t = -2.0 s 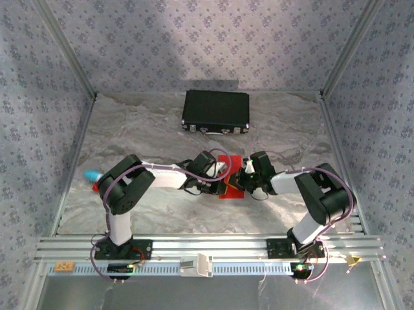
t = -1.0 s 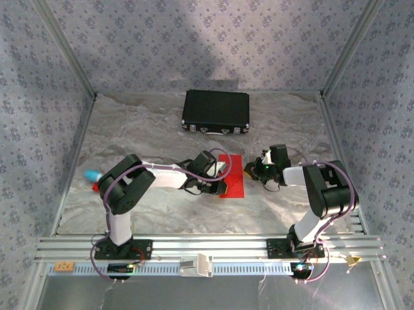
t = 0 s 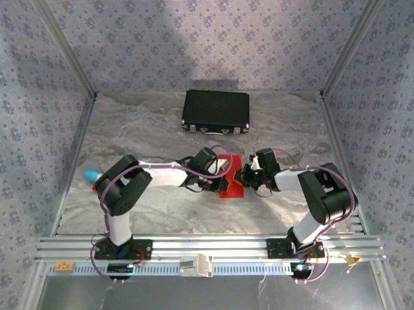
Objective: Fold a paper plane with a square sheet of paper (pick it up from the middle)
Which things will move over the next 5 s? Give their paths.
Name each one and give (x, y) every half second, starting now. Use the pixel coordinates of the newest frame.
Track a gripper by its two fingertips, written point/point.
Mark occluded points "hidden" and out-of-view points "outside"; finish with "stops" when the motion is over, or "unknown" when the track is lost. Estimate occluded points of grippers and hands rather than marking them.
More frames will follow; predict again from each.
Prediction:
robot's left gripper: (227, 189)/(228, 189) (228, 190)/(229, 191) (222, 195)/(223, 196) (220, 195)/(220, 195) (227, 177)/(228, 177) (224, 183)/(224, 183) stops
robot's right gripper: (234, 178)/(234, 178) (234, 178)/(234, 178) (234, 178)/(234, 178) (234, 177)/(234, 177) (241, 178)/(241, 178) (242, 187)/(245, 189) (239, 191)/(243, 195) (239, 192)/(243, 195) (235, 186)/(240, 190) (233, 177)/(238, 182) (234, 174)/(238, 179)

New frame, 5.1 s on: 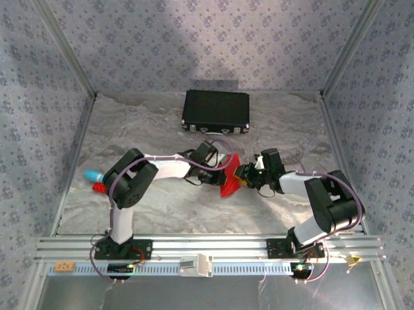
red paper sheet: (230, 174) (230, 174) (230, 174) (230, 174) (229, 174) (229, 175) (230, 176) (229, 176) (231, 174) (238, 168) (247, 171)
robot's left gripper: (224, 183)/(225, 183) (224, 183)/(225, 183) (224, 183)/(225, 183) (224, 183)/(225, 183) (224, 183)/(224, 183) (224, 183)/(224, 183) (224, 183)/(224, 183) (223, 184)/(223, 184) (220, 184)/(223, 185) (209, 173)/(215, 174) (194, 165)/(201, 166)
robot's right gripper: (234, 174)/(238, 178) (234, 173)/(238, 178) (234, 173)/(237, 176) (233, 173)/(237, 177) (231, 172)/(235, 176) (233, 173)/(237, 177) (233, 172)/(238, 177) (234, 174)/(236, 177) (235, 175)/(235, 175) (240, 167)/(241, 167) (257, 164)/(257, 164)

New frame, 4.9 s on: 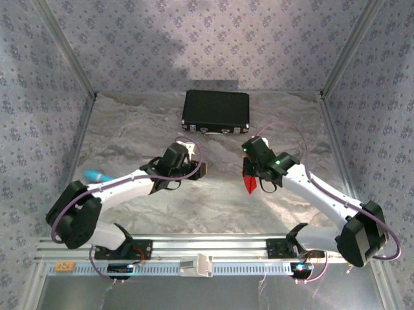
red paper sheet: (250, 169) (238, 176) (231, 180) (229, 179) (227, 178) (225, 177) (225, 176) (225, 176) (225, 177) (223, 174) (221, 174)
robot's left gripper: (198, 167)/(204, 168) (167, 164)/(174, 162) (149, 167)/(157, 164) (177, 171)/(183, 169) (198, 178)/(204, 177) (207, 181)/(213, 179) (211, 181)/(215, 179) (214, 180)/(217, 179) (216, 180)/(217, 180) (215, 177)/(215, 177) (213, 176)/(213, 176)
robot's right gripper: (252, 165)/(252, 165) (254, 168)/(254, 168) (215, 177)/(220, 175) (236, 174)/(237, 175) (233, 180)/(233, 180) (233, 181)/(233, 181) (233, 181)/(233, 181) (233, 181)/(233, 181) (233, 181)/(233, 181) (228, 177)/(236, 179) (212, 194)/(223, 184)

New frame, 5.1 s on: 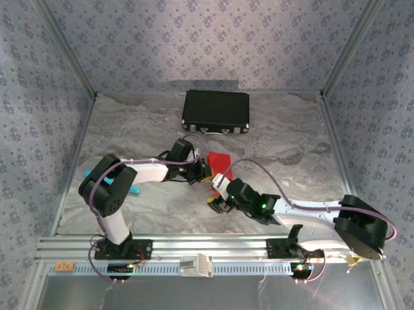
robot's left gripper: (213, 176)/(213, 176) (213, 176)/(213, 176) (213, 176)/(213, 176) (213, 176)/(213, 175) (213, 176)/(213, 175) (213, 176)/(213, 175) (212, 177)/(213, 176) (212, 177)/(213, 176) (212, 177)/(213, 176) (202, 175)/(209, 171) (200, 165)/(203, 163)
robot's right gripper: (210, 198)/(220, 186) (212, 197)/(221, 185) (213, 192)/(217, 186) (215, 192)/(218, 188) (214, 191)/(218, 187) (215, 190)/(218, 186) (215, 190)/(218, 186) (216, 190)/(218, 187) (216, 189)/(217, 188) (216, 190)/(216, 189) (207, 193)/(207, 193)

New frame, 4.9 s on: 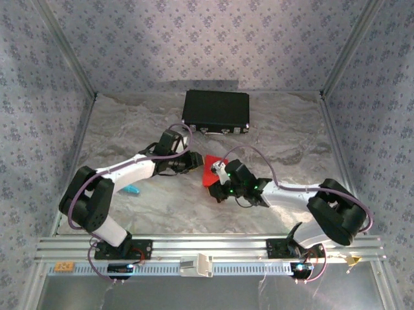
red paper sheet: (215, 174) (214, 179) (212, 183) stops
robot's left gripper: (198, 166)/(203, 163) (207, 167)/(210, 165) (210, 175)/(212, 174) (210, 175)/(212, 174) (210, 175)/(212, 174) (210, 175)/(212, 175) (210, 175)/(212, 175) (210, 175)/(212, 174) (210, 175)/(212, 174) (210, 175)/(212, 174) (206, 168)/(210, 167)
robot's right gripper: (209, 189)/(209, 189) (208, 197)/(209, 197) (210, 195)/(210, 195) (213, 189)/(214, 189) (216, 190)/(216, 190) stops

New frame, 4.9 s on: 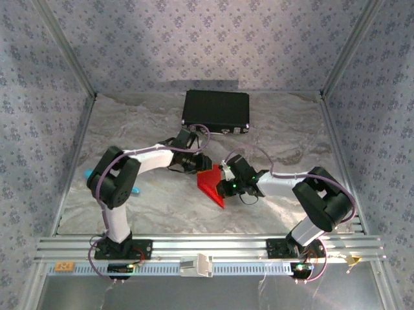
robot's left gripper: (207, 171)/(211, 169) (208, 186)/(208, 186) (211, 185)/(211, 185) (209, 188)/(209, 188) stops
robot's right gripper: (218, 190)/(218, 190) (218, 189)/(218, 189) (217, 189)/(218, 189) (218, 189)/(218, 189) (217, 188)/(222, 187) (213, 191)/(214, 191) (207, 198)/(208, 198) (211, 202)/(211, 202) (215, 205)/(216, 205) (222, 209)/(223, 209) (212, 197)/(213, 197)

